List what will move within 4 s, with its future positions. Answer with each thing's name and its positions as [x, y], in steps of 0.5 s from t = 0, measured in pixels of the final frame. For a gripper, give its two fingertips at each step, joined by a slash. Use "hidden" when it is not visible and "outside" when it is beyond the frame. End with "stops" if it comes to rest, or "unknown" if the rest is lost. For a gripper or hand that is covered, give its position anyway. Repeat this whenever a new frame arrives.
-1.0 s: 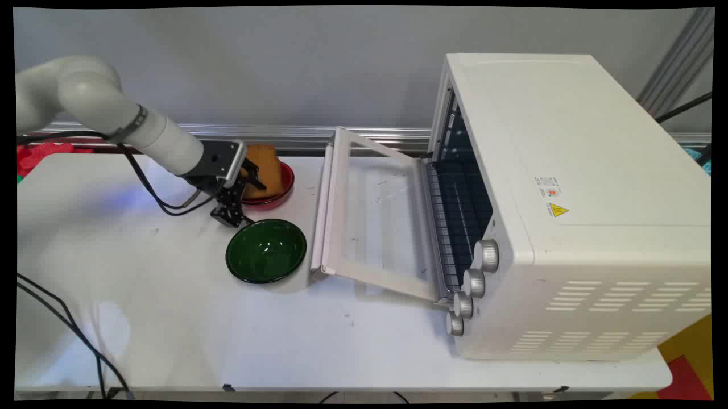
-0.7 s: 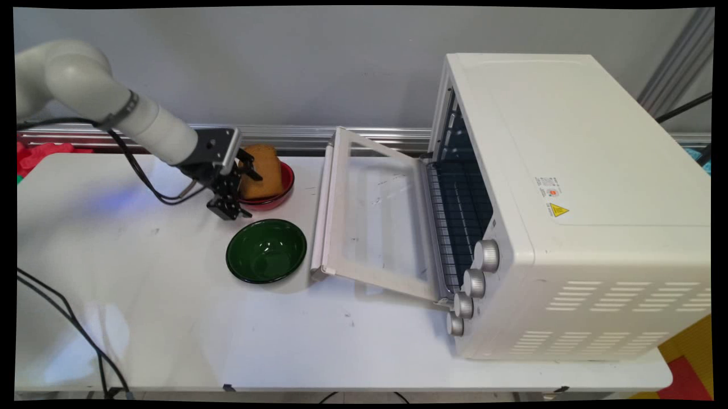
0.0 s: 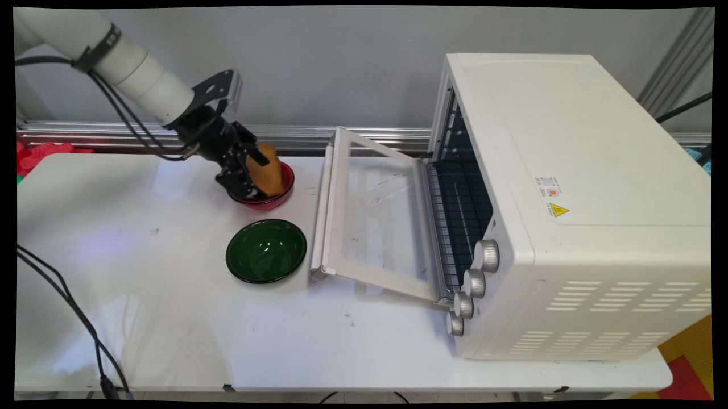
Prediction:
white oven door with glass window: [377, 216] [377, 216] [377, 216] [377, 216] [377, 216] [377, 215] [386, 206] [394, 197] [399, 192]
black robot gripper: [267, 162]/[258, 194] [282, 160]/[277, 192] [286, 177]/[283, 190] [287, 189]/[284, 194] [303, 201]/[300, 206] [324, 210]/[322, 215] [343, 195]/[340, 200] [361, 180]/[359, 185] [372, 170]/[370, 176]

